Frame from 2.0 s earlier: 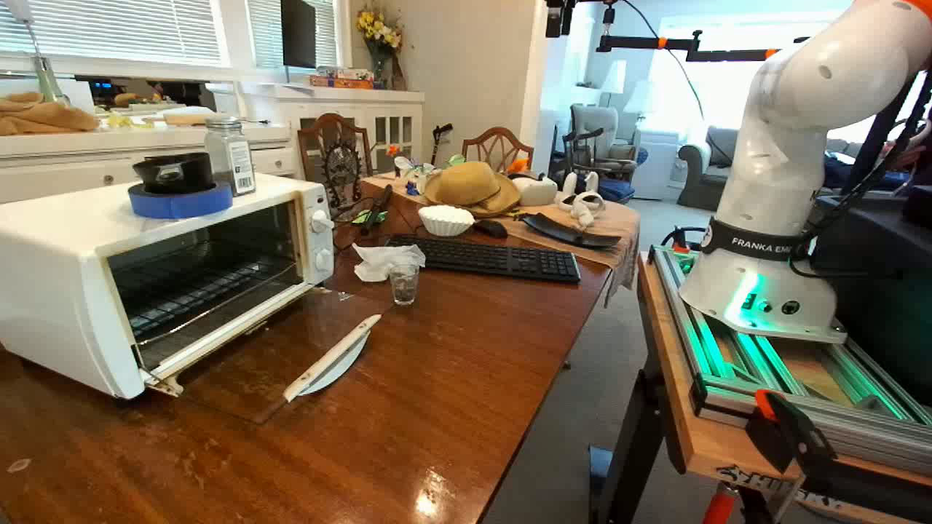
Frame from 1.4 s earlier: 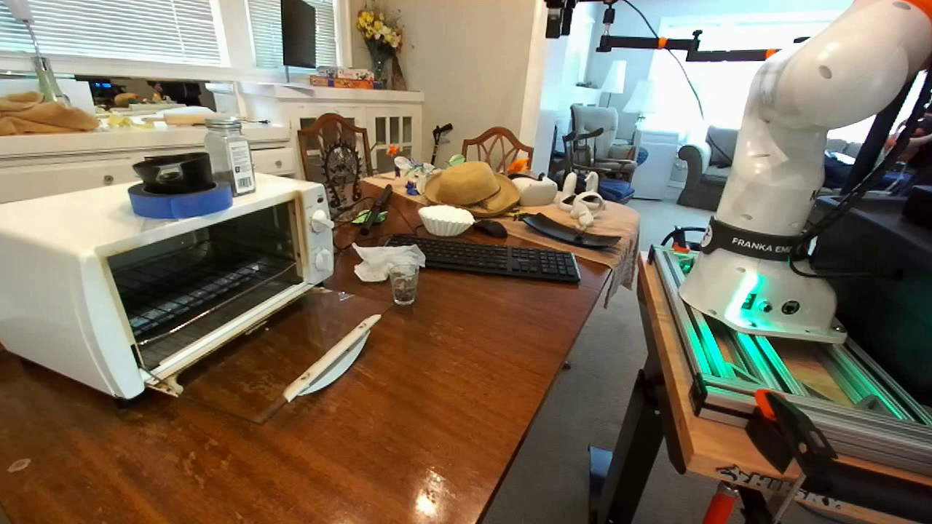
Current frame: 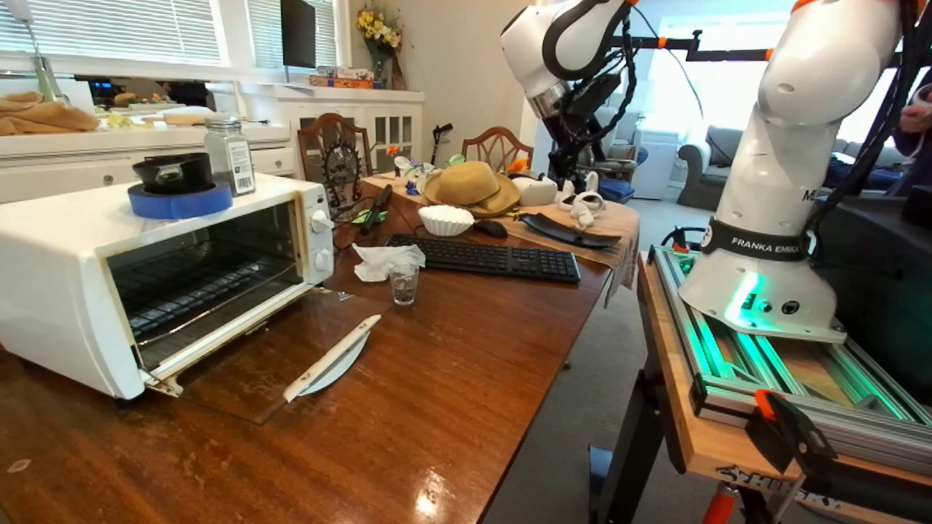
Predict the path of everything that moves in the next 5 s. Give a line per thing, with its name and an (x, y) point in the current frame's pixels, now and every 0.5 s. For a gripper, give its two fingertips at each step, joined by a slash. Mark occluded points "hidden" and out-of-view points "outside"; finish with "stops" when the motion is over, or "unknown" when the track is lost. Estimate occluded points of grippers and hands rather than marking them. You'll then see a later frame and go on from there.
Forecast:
black square plate: (568, 231) (568, 231) (568, 231) (568, 231) (568, 231) (568, 231) (568, 231) (568, 231) (572, 230) (576, 226) (558, 192)
gripper: (600, 160)/(580, 185) (596, 171)/(572, 196) (588, 196)/(561, 221) (591, 190)/(570, 216) (588, 190)/(568, 216) (567, 197)/(548, 224) (567, 211)/(550, 238) (568, 218)/(554, 242) (571, 231)/(565, 240) (574, 229)/(572, 234) (568, 185)/(566, 191)

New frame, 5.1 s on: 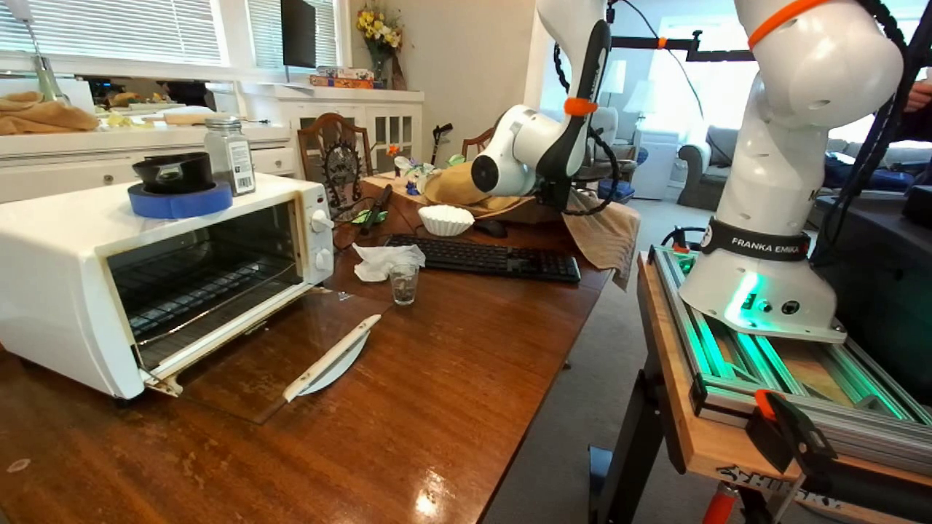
black square plate: (553, 183) (525, 171) (496, 167) (474, 172) (467, 182) (465, 181) (381, 173) (317, 179) (299, 181) (275, 182) (275, 181)
gripper: (560, 176)/(559, 181) (532, 159)/(531, 165) (506, 168)/(505, 174) (489, 183)/(489, 188) (487, 186)/(488, 192) (484, 185)/(485, 191) (412, 166)/(414, 173) (350, 176)/(354, 184) (341, 168)/(345, 176) (326, 182)/(330, 191) (317, 180)/(321, 190)

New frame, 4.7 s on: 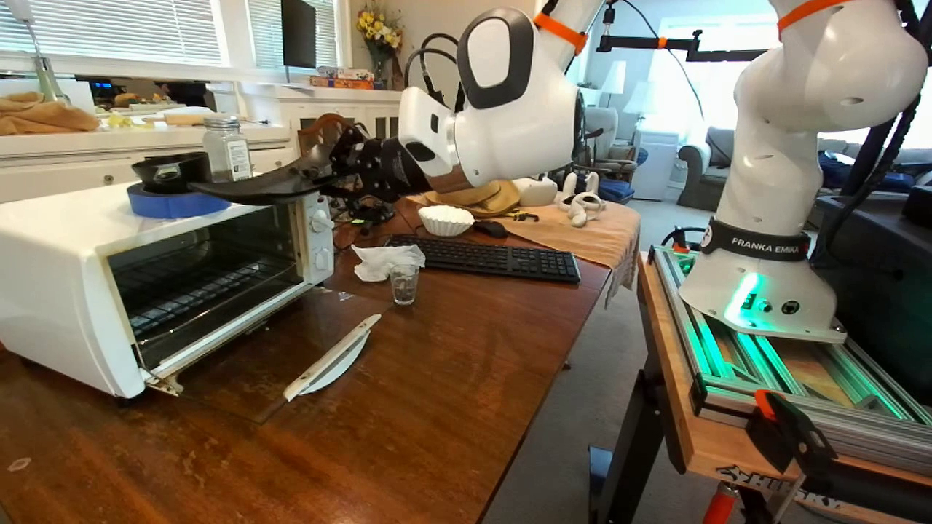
black square plate: (262, 183) (282, 180) (280, 180) (233, 178) (152, 150) (112, 157) (176, 221) (255, 266) (276, 281) (228, 294) (202, 299)
gripper: (315, 182)/(320, 192) (332, 180)/(335, 190) (331, 182)/(334, 191) (312, 187)/(315, 197) (213, 169)/(217, 185) (197, 172)/(202, 188) (263, 248)/(271, 261) (344, 259)/(351, 267) (344, 263)/(351, 269) (295, 270)/(304, 277) (259, 266)/(269, 274)

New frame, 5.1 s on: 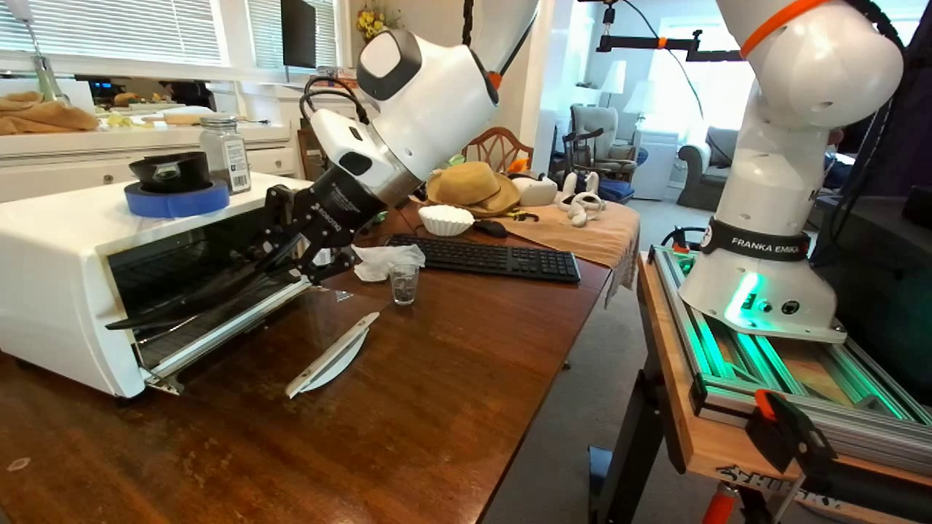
black square plate: (200, 300) (208, 294) (207, 296) (205, 298) (198, 296) (191, 292) (201, 286) (211, 281) stops
gripper: (260, 268)/(269, 276) (264, 271)/(272, 279) (256, 270)/(264, 277) (251, 270)/(259, 277) (239, 260)/(255, 275) (224, 250)/(238, 264) (255, 278)/(258, 280) (261, 274)/(262, 274) (255, 262)/(262, 268) (236, 256)/(275, 284) (228, 258)/(292, 303)

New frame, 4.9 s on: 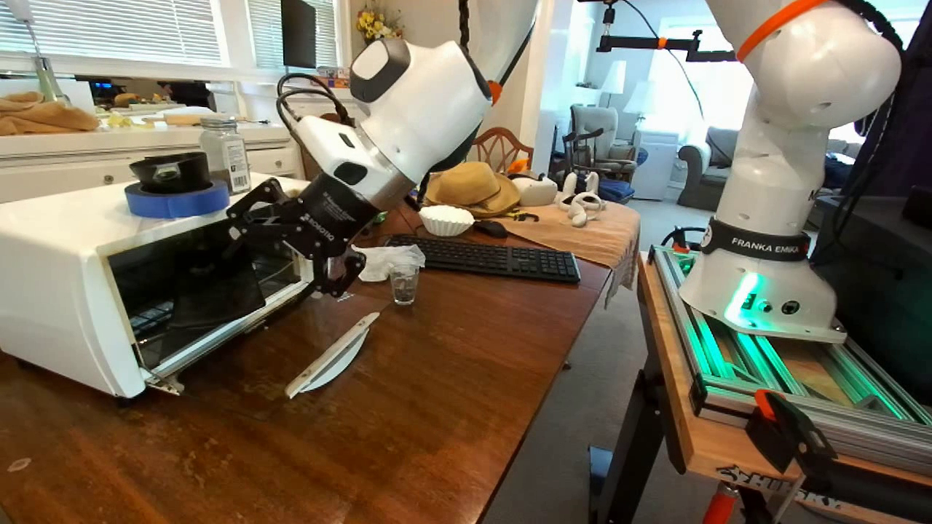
gripper: (229, 258)/(291, 302) (221, 250)/(285, 300) (221, 254)/(285, 304) (226, 302)/(294, 347) (208, 313)/(266, 351) (215, 360)/(237, 372) (220, 352)/(221, 352) (221, 334)/(221, 335) (232, 319)/(233, 320) (240, 304)/(241, 304) (245, 297)/(246, 298)

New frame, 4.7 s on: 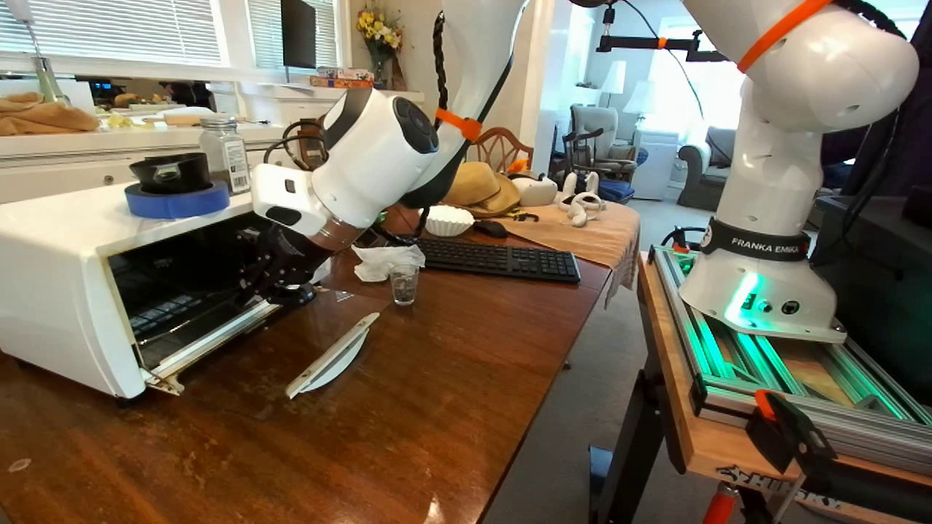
gripper: (241, 300)/(242, 300) (246, 297)/(246, 298) (227, 344)/(228, 344) (251, 355)/(251, 356) (343, 347)/(343, 348) (366, 269)/(366, 269) (333, 228)/(333, 228) (298, 241)/(298, 241) (284, 265)/(284, 266) (267, 262)/(267, 263) (259, 262)/(259, 263)

